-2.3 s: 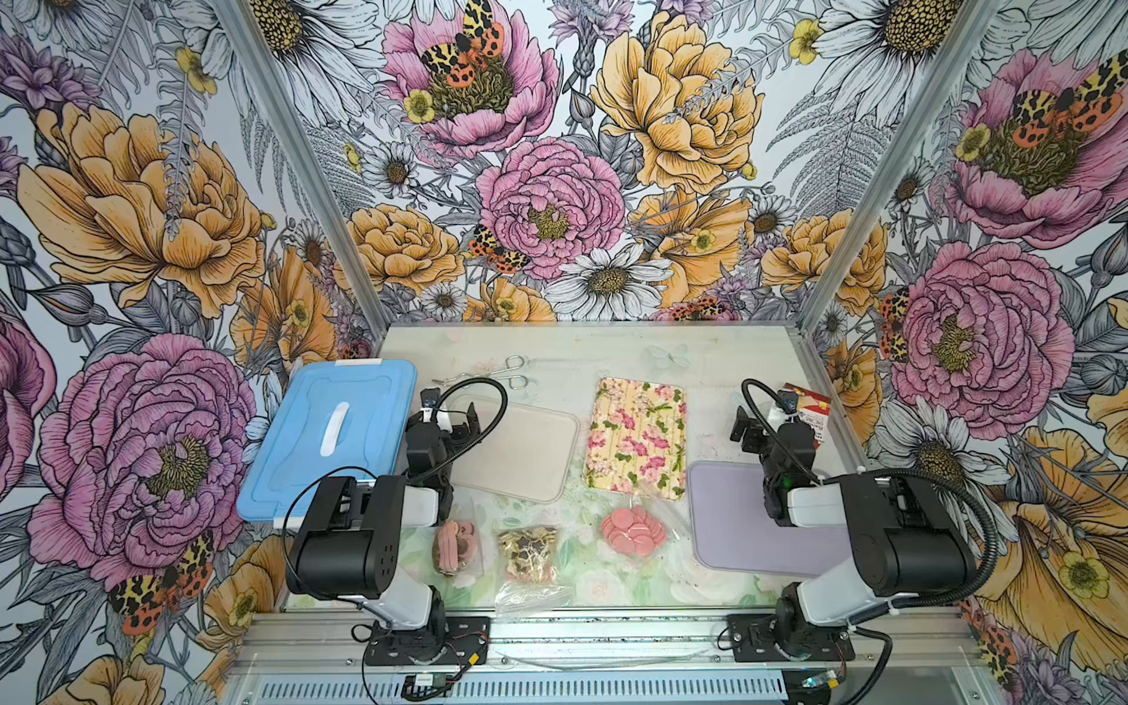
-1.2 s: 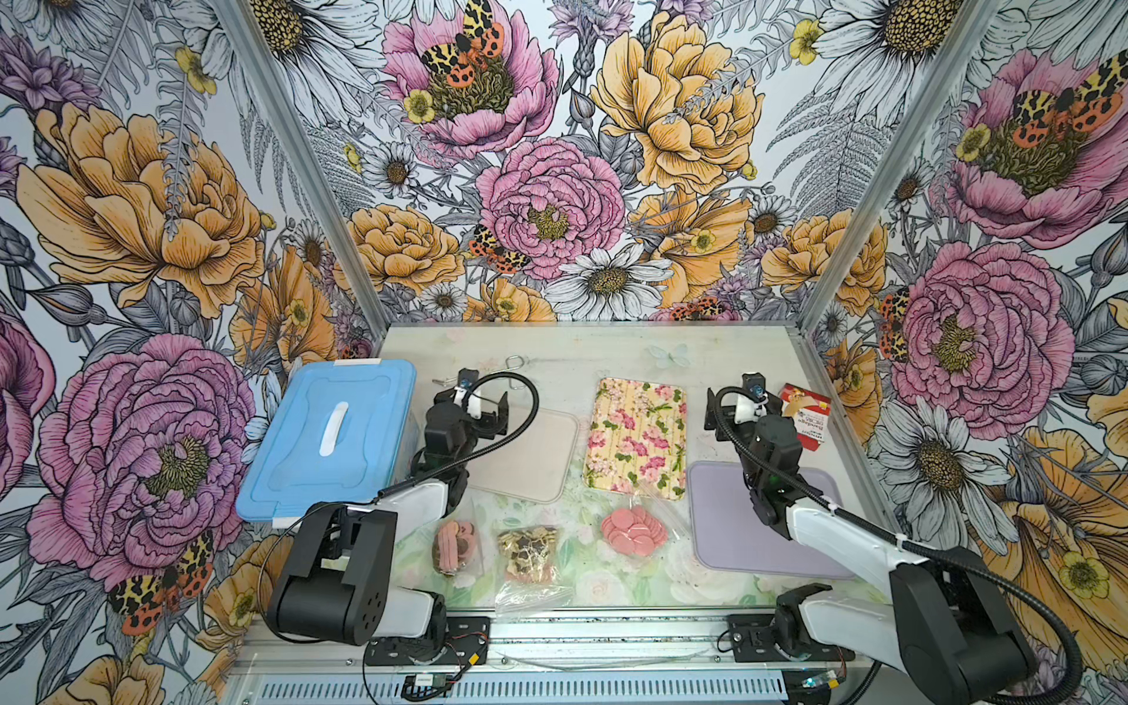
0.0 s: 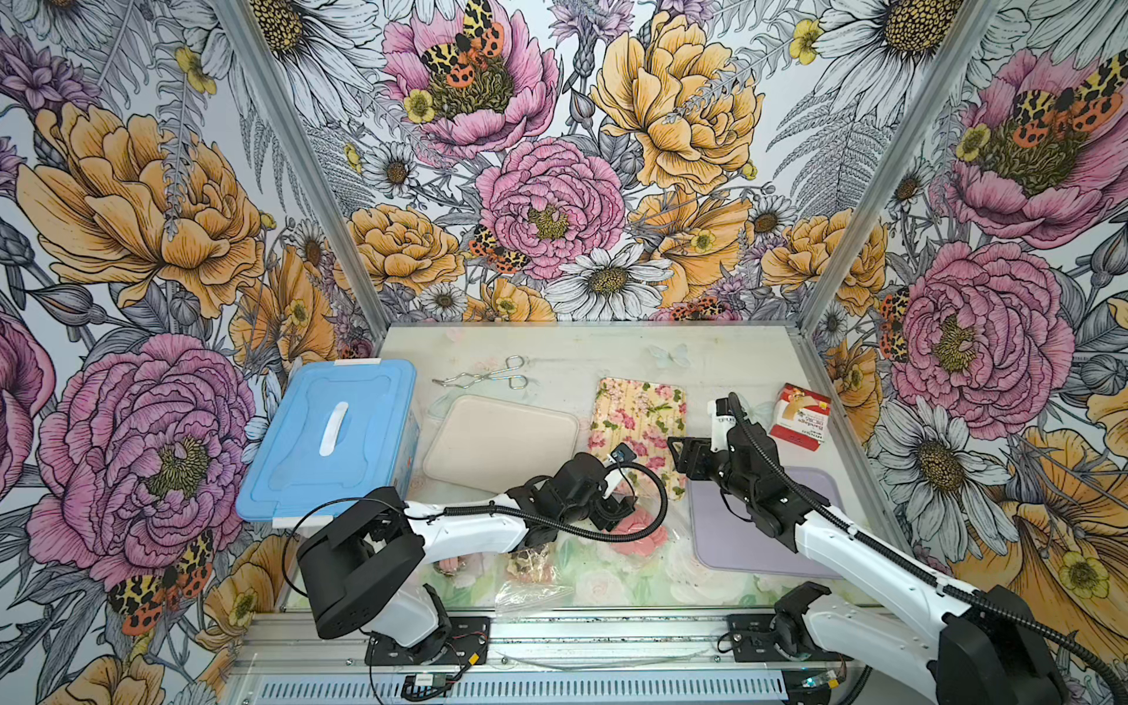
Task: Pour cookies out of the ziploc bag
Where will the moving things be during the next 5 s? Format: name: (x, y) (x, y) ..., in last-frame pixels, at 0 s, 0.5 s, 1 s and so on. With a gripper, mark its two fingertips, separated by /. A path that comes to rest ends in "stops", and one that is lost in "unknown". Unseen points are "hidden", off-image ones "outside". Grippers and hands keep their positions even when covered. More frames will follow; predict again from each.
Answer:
ziploc bag of pink cookies: (640, 531) (640, 531) (640, 531) (640, 531) (640, 531) (640, 531) (640, 530) (638, 526) (620, 508) (593, 488) (588, 482)
robot's left gripper: (611, 472)/(635, 499) (655, 506)/(669, 540) (651, 502)/(663, 530) (647, 509)/(656, 534) (650, 510)/(658, 532) (650, 514)/(656, 531) (651, 516)/(654, 524) (651, 513)/(652, 514) (630, 495)/(630, 495) (599, 470)/(599, 470) (589, 456)/(589, 457)
robot's right gripper: (670, 439)/(696, 441) (705, 421)/(737, 425) (706, 426)/(738, 432) (706, 426)/(737, 432) (704, 427)/(734, 432) (701, 428)/(732, 433) (700, 428)/(731, 433) (699, 428)/(730, 433) (681, 431)/(706, 434) (640, 452)/(655, 452) (617, 457)/(629, 456)

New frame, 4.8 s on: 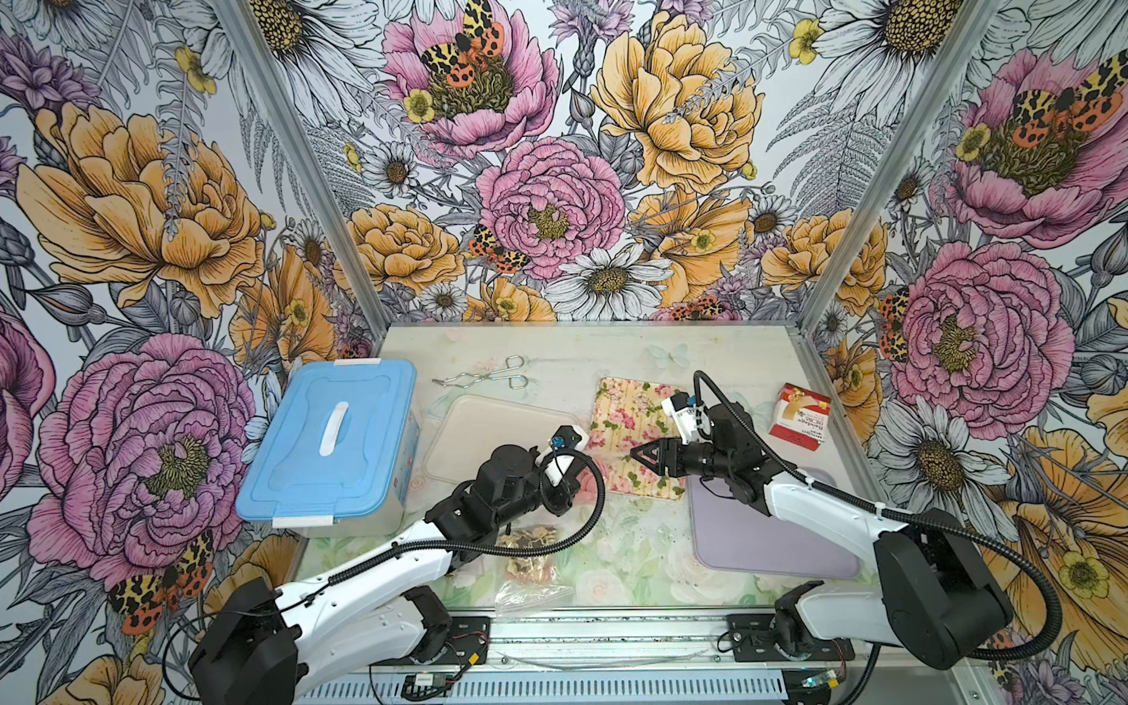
ziploc bag of pink cookies: (583, 483) (594, 481) (601, 486) (604, 488) (613, 494) (616, 510) (619, 522) stops
robot's left gripper: (589, 460)/(589, 460) (596, 462)/(596, 462) (604, 477)/(605, 477) (595, 459)/(601, 466) (576, 448)/(592, 464) (591, 485)/(610, 505) (587, 519)/(606, 541) (597, 512)/(615, 533) (615, 509)/(630, 528) (629, 515)/(630, 515) (623, 512)/(623, 513)
robot's right gripper: (631, 452)/(644, 451) (610, 459)/(620, 456) (604, 459)/(613, 455) (609, 458)/(612, 457) (615, 462)/(615, 462) (639, 518)/(640, 517) (633, 516)/(633, 516) (631, 525)/(632, 524) (631, 525)/(632, 525) (634, 523)/(634, 523) (643, 519)/(652, 511)

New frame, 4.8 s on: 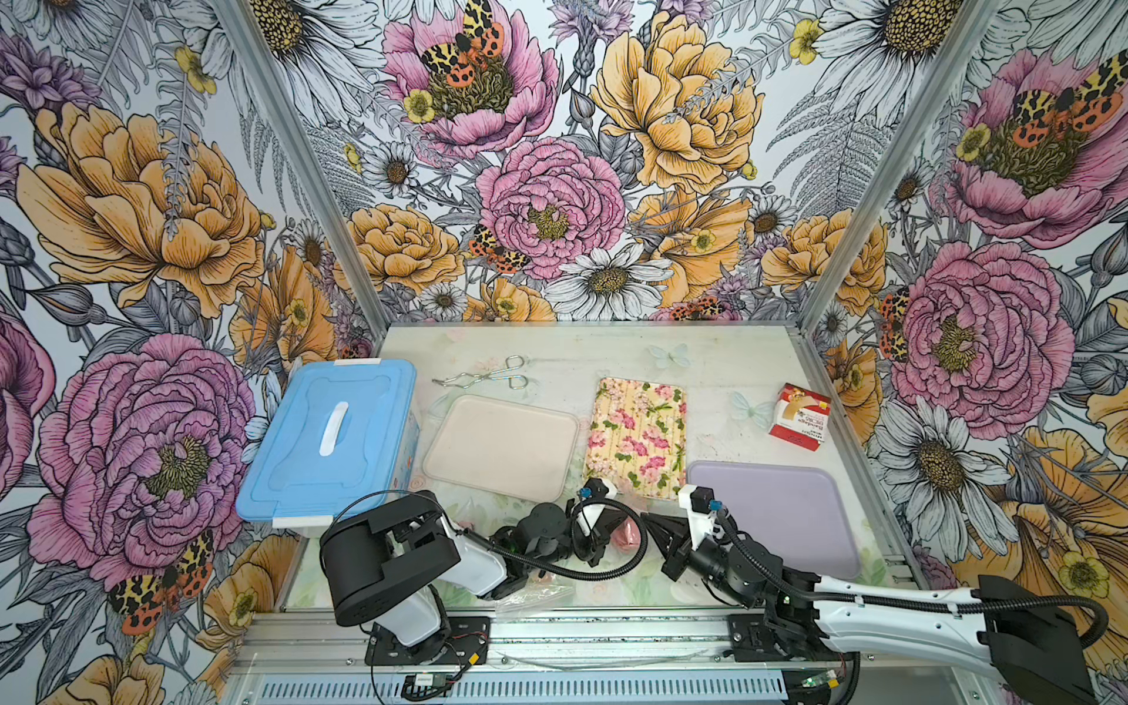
robot's left gripper: (625, 515)/(626, 516) (612, 515)/(612, 515) (611, 515)/(611, 516) (611, 517)/(611, 518) (606, 517)/(607, 517) (604, 514)/(605, 514) (600, 516)/(602, 518) (600, 511)/(614, 528) (604, 507)/(615, 525) (617, 521)/(617, 521) (610, 504)/(610, 505)
robot's right gripper: (642, 517)/(642, 517) (655, 516)/(664, 510) (633, 539)/(651, 524) (609, 524)/(627, 508) (606, 519)/(609, 515) (612, 513)/(612, 513) (620, 516)/(621, 516) (618, 520)/(619, 519) (617, 522)/(618, 522) (620, 520)/(621, 520) (625, 511)/(625, 511)

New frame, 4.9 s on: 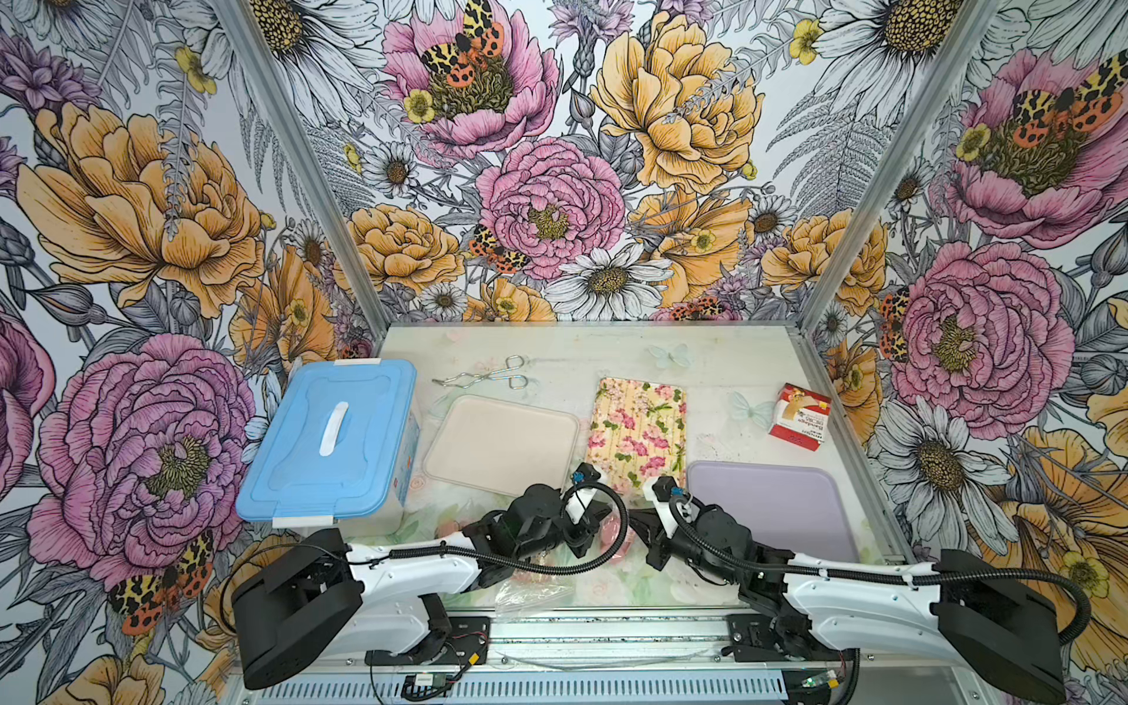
ziploc bag of pink cookies: (613, 531) (617, 529) (617, 526) (613, 521) (581, 495) (602, 468) (639, 452) (630, 438) (620, 441) stops
robot's left gripper: (609, 507)/(609, 507) (607, 502)/(607, 502) (601, 504)/(602, 504) (591, 497)/(592, 497) (583, 471)/(583, 471) (602, 446)/(603, 446) (643, 428)/(644, 428) (618, 408)/(634, 417) (597, 438)/(607, 444) (596, 448)/(605, 456) (595, 452)/(603, 460)
robot's right gripper: (623, 513)/(624, 513) (633, 508)/(634, 508) (633, 506)/(633, 506) (631, 497)/(632, 497) (643, 490)/(664, 484) (662, 494)/(688, 485) (662, 500)/(689, 491) (664, 497)/(690, 490) (643, 495)/(666, 489) (645, 491)/(664, 485) (638, 483)/(646, 480)

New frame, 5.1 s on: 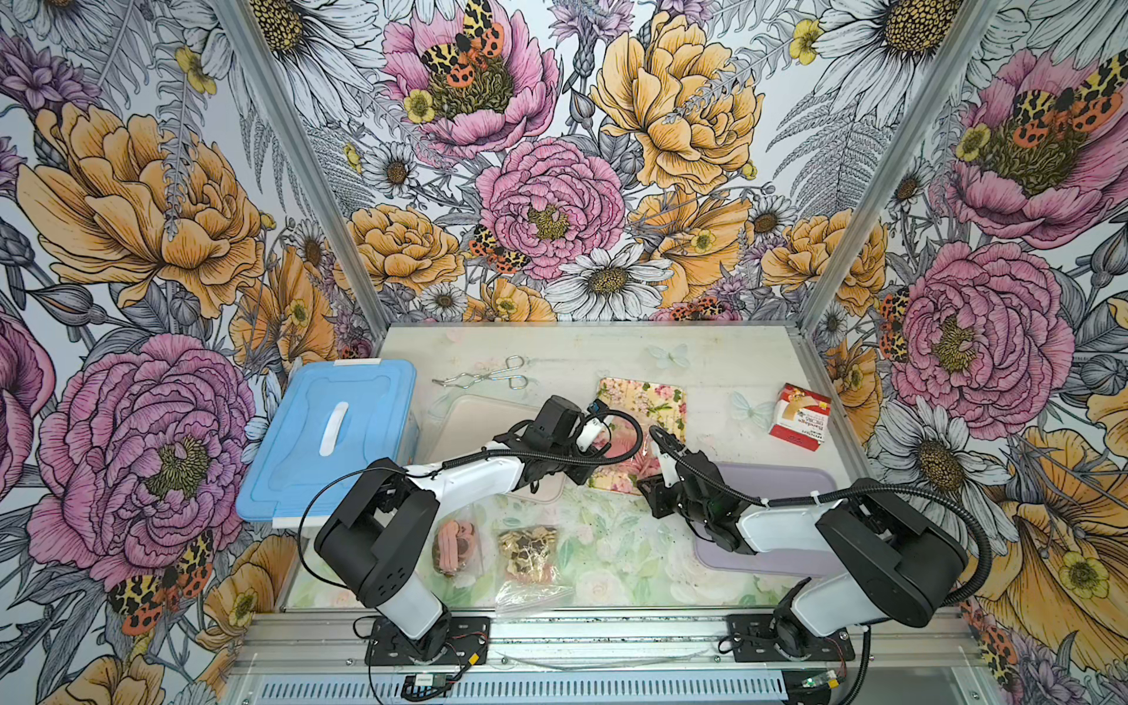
robot's left gripper: (594, 453)/(603, 461) (594, 454)/(603, 462) (593, 459)/(605, 471) (602, 455)/(612, 466) (609, 462)/(611, 463) (615, 451)/(615, 451) (618, 448)/(618, 448) (617, 446)/(618, 446) (620, 431)/(620, 432) stops
robot's right gripper: (638, 482)/(646, 480) (642, 474)/(644, 473) (643, 471)/(644, 471) (642, 471)/(642, 471) (642, 472)/(642, 472) (642, 470)/(642, 469) (651, 462)/(652, 462) (642, 436)/(643, 435) (649, 436)/(650, 436) (656, 431)/(656, 431) (658, 425)/(659, 425)

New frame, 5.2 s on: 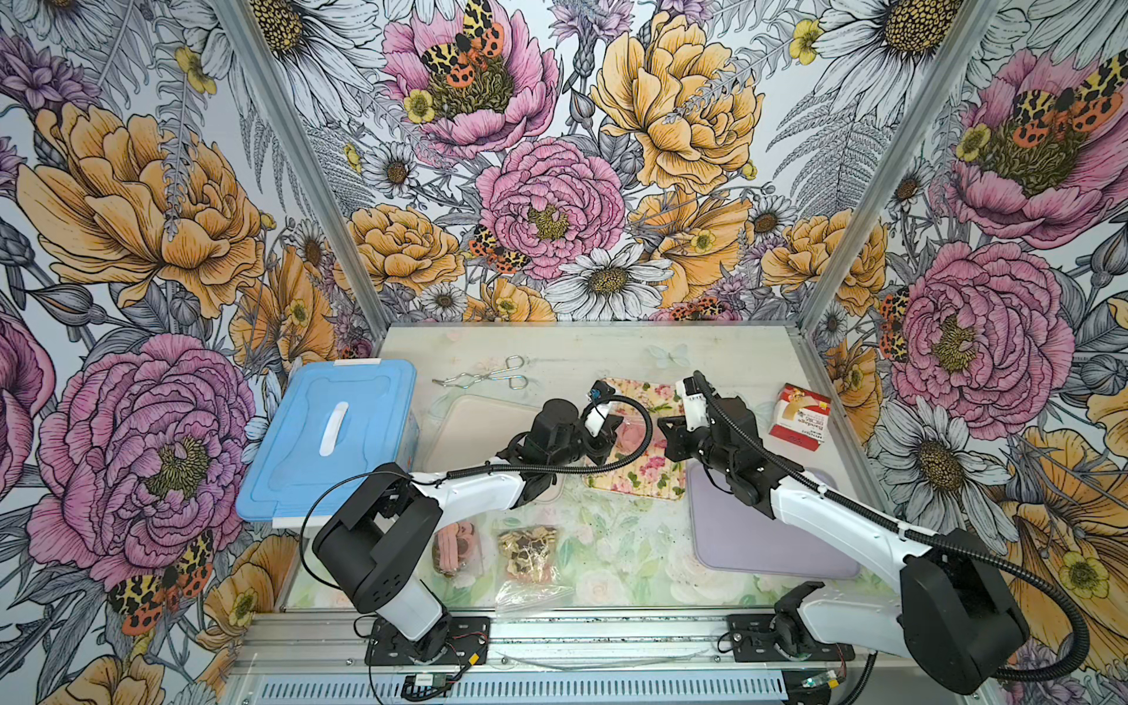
ziploc bag of pink cookies: (629, 428) (629, 428) (631, 431) (636, 438) (643, 448) (641, 443) (641, 440) (640, 436) stops
robot's left gripper: (621, 419)/(621, 419) (621, 419)/(622, 419) (616, 418)/(630, 431) (618, 427)/(637, 450) (622, 446)/(639, 468) (617, 426)/(637, 446) (618, 421)/(638, 441) (623, 416)/(642, 438) (634, 421)/(640, 429) stops

